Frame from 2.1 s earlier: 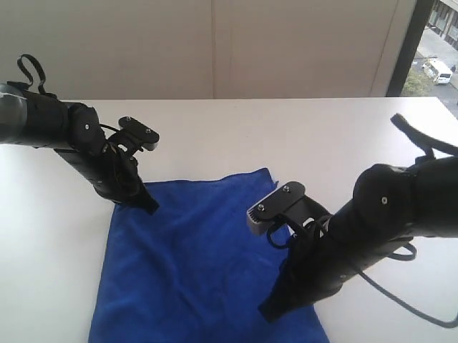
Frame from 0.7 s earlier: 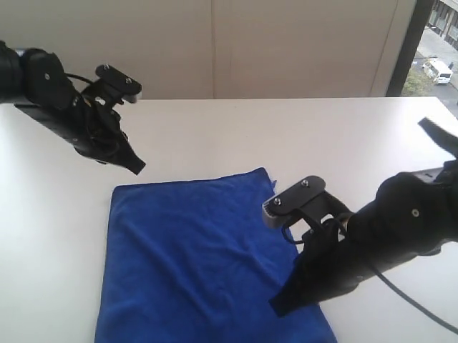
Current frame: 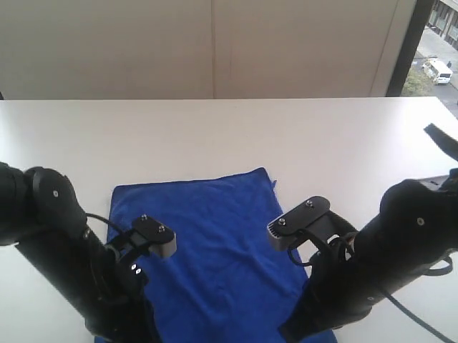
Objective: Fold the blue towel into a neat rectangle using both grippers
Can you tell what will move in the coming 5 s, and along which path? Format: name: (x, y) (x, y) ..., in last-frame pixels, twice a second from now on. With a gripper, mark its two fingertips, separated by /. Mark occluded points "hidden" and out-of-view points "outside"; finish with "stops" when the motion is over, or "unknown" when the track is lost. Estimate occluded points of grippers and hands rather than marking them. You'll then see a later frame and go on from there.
blue towel: (207, 271) (204, 274) (202, 277) (200, 276) stops
robot's left gripper: outside outside outside (135, 340)/(137, 342) outside outside outside outside outside (105, 339)/outside (129, 245)/(131, 246)
robot's right gripper: (305, 319)/(305, 319) (293, 328)/(294, 328) (301, 331)/(301, 331) (299, 310)/(299, 310) (291, 330)/(292, 330) outside outside (296, 320)/(298, 308) outside/(304, 308) (286, 317)/(289, 271) (258, 194)/(258, 194)

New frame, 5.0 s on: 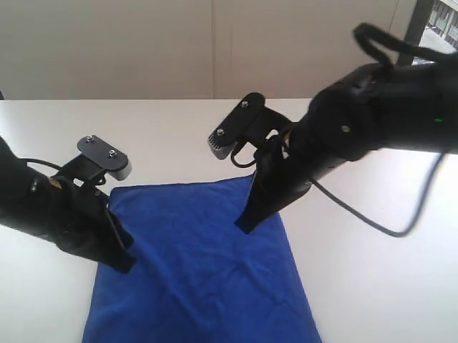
blue towel: (198, 276) (198, 276) (208, 263) (217, 254) (222, 249) (222, 249) (222, 249) (222, 249) (222, 250) (222, 252) (223, 258)
robot's left gripper: (129, 245)/(131, 246) (135, 221)/(137, 222) (138, 213)/(140, 214) (138, 217)/(140, 218) (109, 280)/(109, 283) (126, 318)/outside (125, 302)/outside (121, 305)/outside (121, 303)/outside (118, 318)/(115, 342) (113, 317)/(113, 323)
robot's right gripper: (258, 194)/(258, 194) (247, 201)/(247, 201) (242, 194)/(242, 194) (260, 174)/(260, 174) (290, 248)/(290, 248) (319, 296)/(318, 291) (307, 315)/(309, 277) outside/(327, 304) (330, 340)/(321, 298) (326, 322)/(325, 314) (341, 328)/(340, 324)

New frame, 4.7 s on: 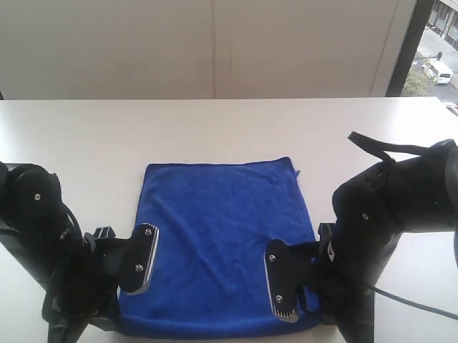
blue towel: (223, 254) (224, 261) (228, 262) (230, 252) (231, 239) (230, 230) (229, 222) (228, 217) (227, 216) stops
robot's left gripper: (116, 324)/(116, 330) (105, 329)/(103, 335) (93, 337)/(92, 342) (132, 245)/(132, 250) (142, 216)/(143, 220) (148, 190)/(149, 194) (147, 176)/(149, 179) (153, 186)/(154, 189) (150, 184)/(156, 195) (140, 154)/(158, 189) (142, 152)/(161, 182)
robot's right gripper: (330, 326)/(328, 318) (348, 328)/(348, 325) (364, 339)/(363, 336) (348, 263)/(348, 260) (335, 211)/(335, 209) (316, 196)/(316, 194) (304, 184)/(305, 182) (292, 189)/(292, 187) (288, 195)/(291, 181) (296, 184)/(308, 144) (299, 128)/(321, 106)

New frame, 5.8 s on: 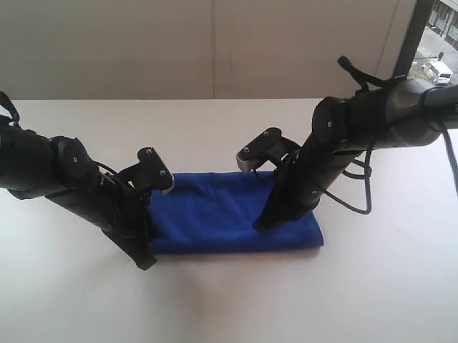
blue towel: (227, 214) (224, 224) (215, 232) (210, 231) stops
robot's left gripper: (157, 240)/(158, 242) (145, 258)/(146, 260) (147, 212)/(148, 214) (162, 212)/(164, 214) (162, 211)/(164, 213) (176, 177)/(177, 178) (166, 185)/(167, 187) (148, 174)/(150, 176) (145, 196)/(147, 197) (152, 239)/(154, 240) (144, 255)/(145, 256)
robot's right gripper: (273, 221)/(273, 221) (281, 248)/(281, 248) (265, 158)/(265, 158) (265, 188)/(265, 188) (279, 170)/(279, 170) (275, 194)/(275, 194) (275, 209)/(275, 209) (278, 198)/(278, 198) (288, 218)/(288, 218) (289, 253)/(289, 253) (289, 246)/(289, 246)

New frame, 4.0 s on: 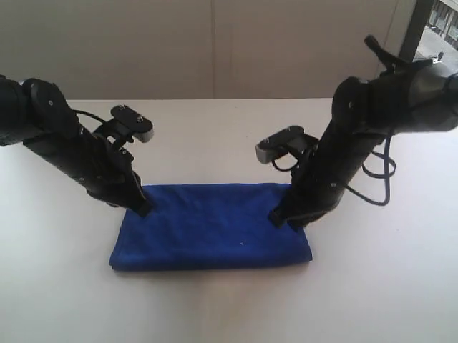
robot's left gripper: (145, 202)/(147, 204) (152, 239)/(154, 240) (144, 253)/(145, 254) (60, 72)/(63, 73) outside/(1, 278) (3, 296)/(6, 298) stops
robot's right gripper: (289, 227)/(289, 227) (289, 253)/(290, 253) (289, 241)/(289, 241) (386, 74)/(386, 74) (433, 234)/(433, 234) (420, 274)/(420, 274) (419, 274)/(420, 274) outside outside outside outside

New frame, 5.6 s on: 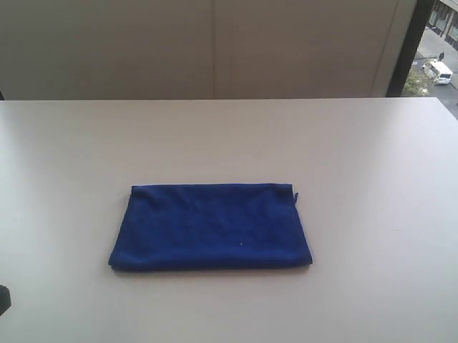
robot's left gripper: (4, 298)/(7, 299) (4, 298)/(7, 299) (4, 298)/(7, 299) (4, 298)/(7, 299) (4, 298)/(7, 299) (4, 298)/(7, 299) outside outside outside stops

